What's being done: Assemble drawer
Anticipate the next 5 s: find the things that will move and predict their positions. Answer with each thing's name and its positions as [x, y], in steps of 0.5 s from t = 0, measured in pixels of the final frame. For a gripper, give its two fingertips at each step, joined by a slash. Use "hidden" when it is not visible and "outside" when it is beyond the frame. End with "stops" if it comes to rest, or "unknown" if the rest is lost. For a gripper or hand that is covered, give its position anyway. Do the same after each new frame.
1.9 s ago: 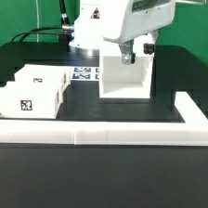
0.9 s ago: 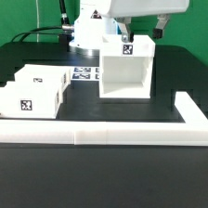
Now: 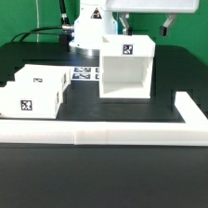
white drawer housing: [127, 67] [127, 67] [127, 67] [127, 67] [124, 66] [124, 69] [124, 79] [130, 85] [137, 87] [140, 85] [143, 82]
gripper: [132, 35]/[161, 36] [132, 37]/[161, 37] [133, 44]/[162, 44] [139, 47]/[155, 47] [146, 47]/[148, 47] [145, 48]/[146, 48] [147, 58]/[148, 58] [163, 66]/[166, 66] [165, 66]/[168, 66] [165, 66]/[168, 66] [161, 64]/[163, 64]

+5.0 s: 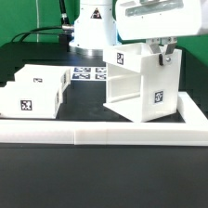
white drawer housing: [143, 82] [149, 82] [158, 84] [163, 87] [168, 90] stops
gripper: [161, 64]/[163, 64] [162, 64]/[163, 64] [168, 70]/[169, 70] [173, 76]/[174, 77] [177, 80]/[177, 81] [175, 78]/[180, 80] [172, 75]/[186, 81] [157, 48]/[179, 46] [137, 47]/[172, 44] [130, 51]/[171, 44] [87, 50]/[124, 46]

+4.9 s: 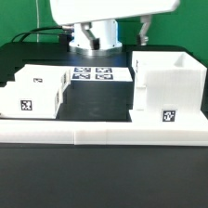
white drawer with knob: [31, 100] [31, 100] [31, 100] [31, 100] [31, 100] [31, 100] [31, 100] [32, 100] [34, 100] [35, 99] [46, 97]
gripper: [98, 48]/[135, 45] [81, 51]/[118, 47] [58, 62]/[92, 59] [44, 80]/[78, 78] [39, 84]/[73, 82] [38, 97]/[72, 95] [38, 101]/[71, 100] [51, 101]/[63, 100] [56, 101]/[58, 101] [63, 96]/[65, 96] [64, 91]/[66, 91]

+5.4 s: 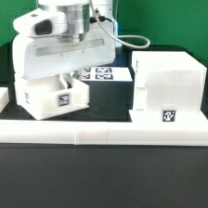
white drawer with knob: [54, 96] [64, 98] [74, 100] [82, 101] [86, 102] [90, 103] [98, 106] [102, 108] [105, 110] [109, 111] [110, 111]
gripper: [70, 92]/[71, 91] [71, 92]/[72, 91] [73, 94]/[74, 93] [74, 95]/[75, 94] [77, 97]/[78, 96] [82, 98]/[82, 97] [90, 102]/[90, 101] [91, 103]/[91, 102] [96, 104]/[96, 103] stops

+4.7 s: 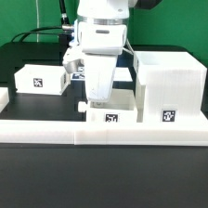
white drawer with knob: [111, 111] [110, 111] [110, 111] [109, 111] [110, 111] [111, 110] [113, 110] [117, 110] [117, 110] [118, 111] [122, 111]
gripper: [98, 104]/[98, 103] [98, 105]/[98, 104] [98, 106]/[98, 105] [97, 106]/[98, 105] [97, 106]/[97, 105] [98, 104]/[99, 103] [101, 102]/[101, 101] [103, 104]/[103, 103] [103, 104]/[103, 104] [105, 106]/[105, 105] [106, 107]/[106, 106]

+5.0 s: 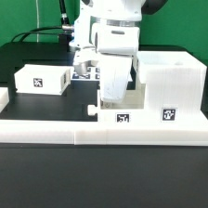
white drawer housing: [169, 89] [169, 90] [168, 90] [163, 90] [163, 90] [163, 90] [163, 90] [163, 90] [163, 90] [163, 90] [168, 89]
white drawer with knob: [122, 111] [121, 112] [120, 112] [115, 112] [115, 112] [115, 112] [115, 112] [115, 112] [115, 112] [115, 112] [124, 112]
gripper: [106, 107]/[106, 106] [108, 108]/[108, 107] [102, 108]/[102, 107] [102, 105]/[102, 99] [100, 88]/[101, 74] [87, 80]/[87, 66] [66, 97]/[66, 81] [55, 103]/[57, 86] [67, 108]/[65, 90] [76, 109]/[74, 91] [95, 111]/[90, 92]

